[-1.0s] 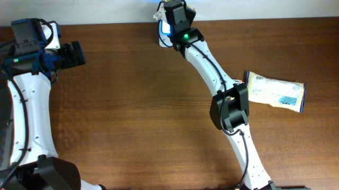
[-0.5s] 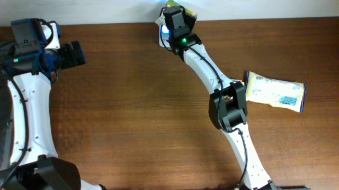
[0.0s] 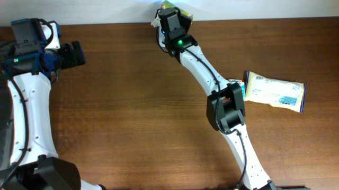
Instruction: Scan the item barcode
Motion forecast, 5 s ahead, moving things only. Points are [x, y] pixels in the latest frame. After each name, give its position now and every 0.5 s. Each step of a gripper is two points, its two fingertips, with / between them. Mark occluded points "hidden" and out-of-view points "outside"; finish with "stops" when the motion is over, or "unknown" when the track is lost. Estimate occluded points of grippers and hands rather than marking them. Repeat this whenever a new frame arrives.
yellow-green snack packet: [175, 12] [222, 40] [268, 75] [271, 89] [271, 92] stops
robot's left gripper: [54, 59]/[82, 52] [54, 59]/[82, 52] [54, 59]/[82, 52] [54, 59]/[82, 52] [54, 59]/[82, 52] [54, 59]/[82, 52] [54, 59]/[82, 52] [54, 59]/[82, 52] [54, 59]/[82, 52] [55, 59]/[85, 54] [79, 112]/[110, 114]
robot's right gripper: [183, 18]/[183, 18] [216, 36]/[216, 36] [271, 95]/[278, 97] [254, 49]/[287, 48] [245, 61]/[281, 54] [258, 81]/[293, 82] [252, 96]/[286, 93] [238, 116]/[267, 112] stops

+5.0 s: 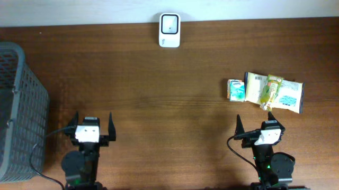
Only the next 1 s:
robot's left gripper: [79, 112]/[110, 114] [83, 119]/[113, 121] [83, 119]/[113, 121]

